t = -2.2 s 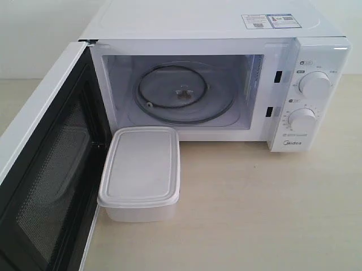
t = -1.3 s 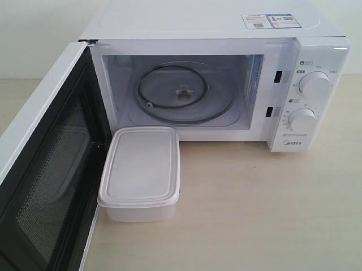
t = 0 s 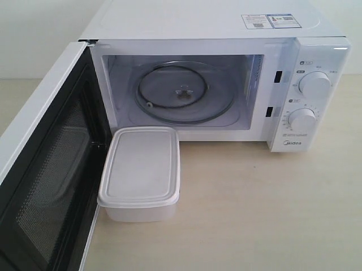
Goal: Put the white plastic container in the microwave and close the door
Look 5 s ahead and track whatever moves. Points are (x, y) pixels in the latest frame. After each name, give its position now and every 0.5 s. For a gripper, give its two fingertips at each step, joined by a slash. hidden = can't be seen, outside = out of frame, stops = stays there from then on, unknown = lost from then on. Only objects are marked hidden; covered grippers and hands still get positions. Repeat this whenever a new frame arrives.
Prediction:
robot's right gripper: outside outside (306, 115)/(306, 115) (226, 157)/(226, 157) (201, 140)/(201, 140) (189, 140)/(193, 144) (180, 148)/(197, 165) (167, 150)/(185, 163) (169, 161)/(178, 167) (172, 164)/(176, 166) (179, 164)/(183, 167)

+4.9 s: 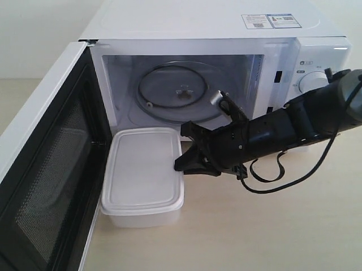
white plastic container: (143, 177) (160, 182) (186, 177) (194, 176) (198, 173) (186, 156) (183, 134) (181, 113) (181, 100) (179, 90) (181, 95)
robot's right gripper: (176, 165)/(179, 168) (197, 171)/(201, 173) (230, 175)/(235, 178) (240, 177)/(245, 181) (239, 181)/(243, 186) (211, 175)/(213, 181) (204, 154)/(206, 160) (196, 124)/(198, 129) (192, 112)/(193, 117) (192, 95)/(194, 100) (184, 93)/(191, 110)

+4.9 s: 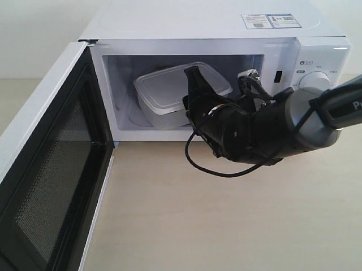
white plastic container: (181, 95) (181, 95) (181, 95) (181, 95) (181, 95) (179, 90) stops
robot's right gripper: (186, 96)/(192, 112) (175, 90)/(188, 116) (158, 98)/(185, 113) (188, 122)/(189, 122) (185, 122)/(185, 122) (168, 102)/(168, 102) (172, 101)/(172, 101) (187, 137)/(187, 137) (238, 200)/(238, 200) (301, 270)/(301, 270) outside

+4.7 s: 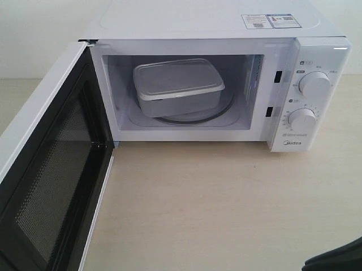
robot's right gripper: outside (301, 269)/(301, 269) (300, 267)/(300, 267) (300, 265)/(300, 265) (295, 252)/(296, 252) (293, 251)/(293, 251) (320, 204)/(320, 204) outside outside outside outside

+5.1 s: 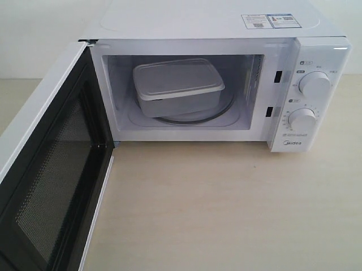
microwave door: (53, 172) (53, 172) (53, 172) (91, 166) (129, 160) (167, 154) (180, 128) (190, 106) (188, 100) stops
robot's left gripper: outside outside outside outside (56, 165)/(57, 168) (153, 118)/(155, 120) (178, 86)/(179, 87) (178, 82)/(180, 84) (92, 16)/(94, 19) outside outside

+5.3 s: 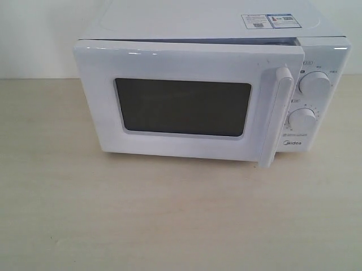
robot's right gripper: outside (346, 94)/(346, 94) (338, 68)/(338, 69) outside outside (354, 47)/(354, 47) (297, 44)/(297, 44) (238, 73)/(238, 73) (232, 68)/(232, 68) (230, 61)/(230, 61) (236, 59)/(236, 59)

